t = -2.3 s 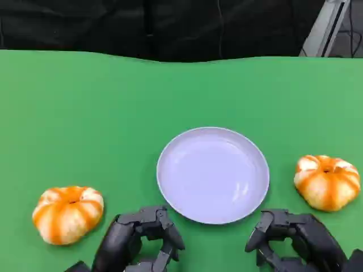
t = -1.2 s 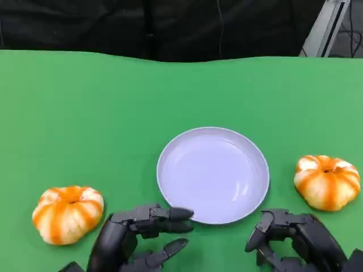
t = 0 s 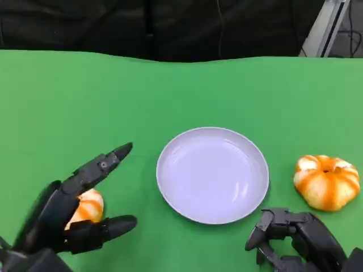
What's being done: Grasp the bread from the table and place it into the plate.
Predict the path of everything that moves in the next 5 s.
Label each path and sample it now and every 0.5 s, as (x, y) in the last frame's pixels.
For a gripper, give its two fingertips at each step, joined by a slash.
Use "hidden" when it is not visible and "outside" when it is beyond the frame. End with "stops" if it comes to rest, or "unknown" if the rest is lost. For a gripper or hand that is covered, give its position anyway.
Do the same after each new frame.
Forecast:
orange and white striped bread: (68, 215) (68, 215) (68, 215) (68, 212) (68, 207) (67, 203) (68, 200) (90, 192) (124, 183) (161, 175) (197, 167)
left gripper: (137, 220)/(133, 144) (111, 229)/(108, 160) (92, 238)/(89, 175) (91, 240)/(92, 187) (83, 230)/(91, 185) (77, 223)/(90, 185) (79, 221)/(87, 190) (103, 215)/(107, 184) (135, 207)/(141, 176) (169, 199)/(178, 170) (202, 191)/(214, 163)

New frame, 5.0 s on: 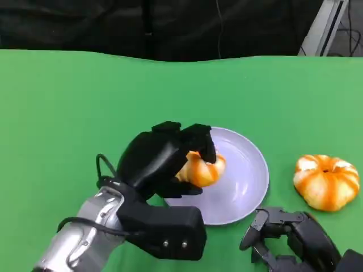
orange and white striped bread: (197, 167) (219, 168) (215, 170) (208, 170) (206, 186) (206, 190) stops
left gripper: (202, 191)/(214, 163) (223, 190)/(237, 164) (217, 190)/(233, 166) (210, 188)/(233, 155) (220, 182)/(234, 135) (216, 168)/(230, 120) (207, 150)/(218, 109) (192, 138)/(187, 111) (184, 161)/(173, 133) (176, 185)/(160, 156) (171, 205)/(158, 179)

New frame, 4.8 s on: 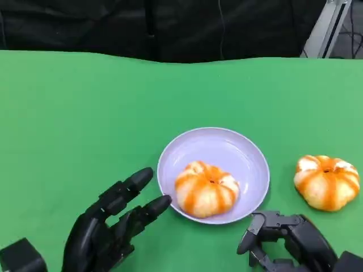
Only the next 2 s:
left gripper: (171, 198)/(152, 169) (171, 215)/(166, 193) (171, 232)/(180, 217) (162, 241)/(184, 238) (167, 238)/(181, 245)

